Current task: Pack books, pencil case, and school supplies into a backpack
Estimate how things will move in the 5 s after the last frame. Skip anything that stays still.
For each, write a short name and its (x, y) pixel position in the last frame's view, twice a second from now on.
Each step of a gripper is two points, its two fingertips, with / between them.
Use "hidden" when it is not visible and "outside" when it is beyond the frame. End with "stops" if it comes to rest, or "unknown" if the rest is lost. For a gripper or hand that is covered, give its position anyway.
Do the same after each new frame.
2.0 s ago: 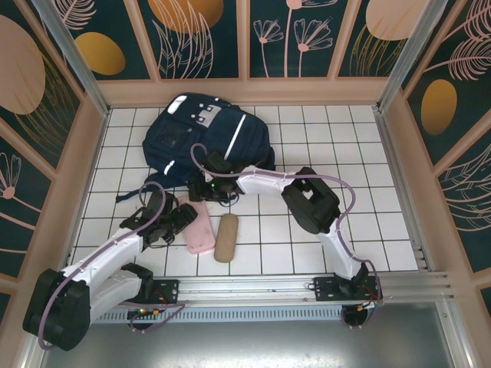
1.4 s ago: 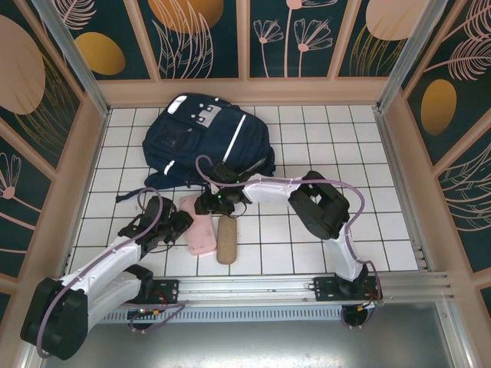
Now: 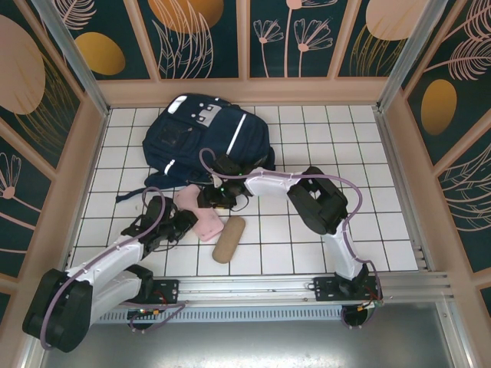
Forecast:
pink pencil case: (199, 212) (199, 212) (199, 211) (197, 211) (196, 211) (198, 203) (224, 178) (279, 167) (298, 163) (295, 161) (292, 160)
left gripper: (193, 215)/(195, 220) (191, 216)/(194, 221) (190, 216)/(192, 221) (188, 217)/(190, 221) (187, 217)/(189, 222) (187, 201)/(190, 206) (198, 166)/(200, 172) (223, 142)/(224, 149) (256, 146)/(253, 156) (246, 135)/(245, 142) (237, 125)/(236, 129)
right gripper: (199, 195)/(209, 207) (202, 195)/(216, 207) (202, 194)/(216, 207) (200, 196)/(214, 208) (199, 201)/(212, 211) (201, 195)/(211, 203) (228, 176)/(233, 182) (282, 166)/(288, 173) (301, 162)/(307, 169) (298, 160)/(304, 167) (296, 159)/(302, 166)

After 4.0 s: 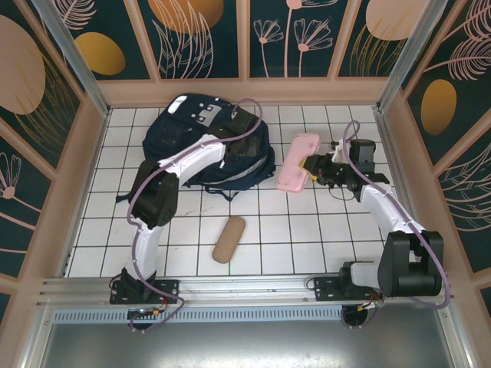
pink pencil case: (298, 163) (295, 161) (292, 160) (265, 153) (244, 150) (235, 147) stops
left gripper: (256, 146)/(253, 156) (246, 135)/(245, 142) (237, 125)/(236, 129) (221, 114)/(222, 118) (218, 112)/(219, 116) (219, 112)/(219, 116) (219, 112)/(219, 116) (222, 117)/(223, 120) (224, 122)/(225, 126) stops
right gripper: (301, 162)/(307, 169) (298, 160)/(304, 167) (296, 159)/(302, 166) (268, 150)/(274, 158) (248, 148)/(253, 157) (237, 142)/(245, 155) (236, 139)/(249, 156) (251, 141)/(265, 156) (237, 182)/(245, 195) (225, 213)/(235, 222) (228, 212)/(246, 217)

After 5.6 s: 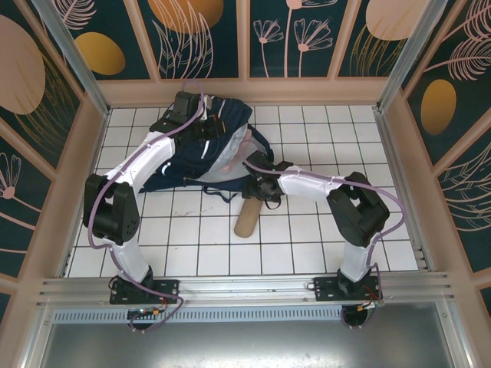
brown glasses case: (249, 214) (250, 214) (250, 214) (251, 214) (251, 200) (246, 180) (237, 163) (229, 149) stops
left gripper: (223, 126)/(224, 130) (223, 126)/(224, 130) (224, 128)/(225, 132) (222, 127)/(223, 131) (219, 124)/(219, 128) (216, 121)/(217, 125) stops
right gripper: (243, 193)/(262, 199) (239, 207)/(260, 212) (236, 211)/(259, 217) (238, 212)/(259, 217) (240, 197)/(260, 202) (237, 177)/(255, 182) (231, 159)/(247, 167) (228, 145)/(240, 154) stops

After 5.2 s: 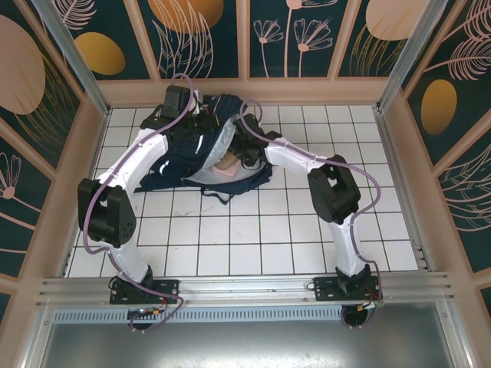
navy blue backpack: (204, 145) (204, 145) (205, 146) (204, 146) (205, 146) (205, 145) (207, 145) (212, 146) (215, 145) (216, 142) (216, 141)
left gripper: (217, 119)/(218, 123) (217, 119)/(218, 123) (218, 115)/(220, 124) (214, 118)/(215, 128) (180, 152)/(182, 161) (173, 162)/(174, 172) (172, 166)/(173, 177) (181, 173)/(179, 181) (184, 178)/(183, 183) (188, 175)/(187, 179) (187, 175)/(186, 179)
right gripper: (230, 146)/(242, 156) (231, 146)/(242, 156) (235, 146)/(246, 157) (236, 148)/(246, 158) (233, 159)/(238, 169) (206, 171)/(210, 181) (193, 178)/(198, 188) (192, 186)/(199, 196) (196, 191)/(202, 200) (197, 186)/(202, 194) (193, 184)/(198, 190)

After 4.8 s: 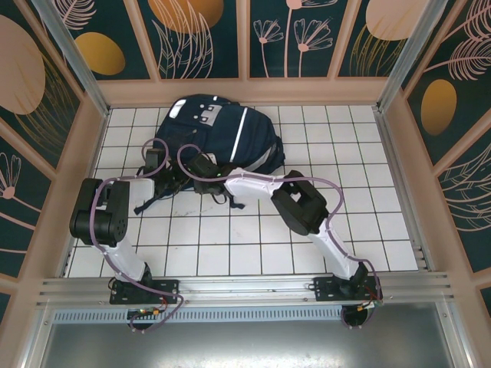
navy blue backpack: (216, 141) (216, 140) (216, 140) (213, 140) (211, 140) (209, 140) (207, 140) (205, 143) (199, 148) stops
left gripper: (187, 175)/(186, 179) (186, 175)/(186, 179) (186, 173)/(186, 178) (180, 166)/(179, 172) (187, 173)/(188, 181) (194, 180)/(197, 189) (202, 185)/(206, 196) (203, 185)/(203, 191) (176, 182)/(174, 187) (173, 182)/(168, 193) (186, 185)/(178, 204)
right gripper: (194, 184)/(199, 192) (192, 183)/(196, 189) (196, 186)/(200, 191) (237, 185)/(241, 189) (229, 189)/(233, 192) (221, 192)/(224, 196) (214, 195)/(218, 199) (221, 197)/(225, 201) (232, 192)/(236, 196) (227, 192)/(231, 195) (219, 192)/(223, 196)

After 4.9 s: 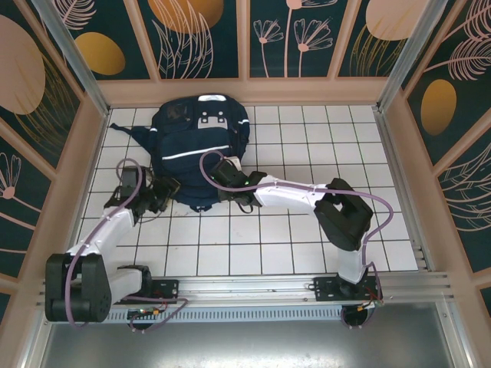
left gripper: (177, 182)/(169, 199) (205, 188)/(198, 203) (210, 191)/(205, 201) (189, 189)/(186, 195) (176, 190)/(173, 196) (178, 189)/(172, 198) (199, 185)/(194, 194) (213, 164)/(212, 172) (183, 142)/(197, 144) (119, 151)/(155, 141) (108, 181)/(147, 165)
right gripper: (219, 192)/(223, 196) (217, 194)/(221, 198) (215, 195)/(219, 199) (219, 191)/(223, 194) (229, 178)/(233, 182) (233, 168)/(237, 172) (254, 152)/(259, 158) (283, 150)/(306, 153) (312, 154)/(352, 159) (332, 159)/(373, 171) (333, 163)/(371, 172)

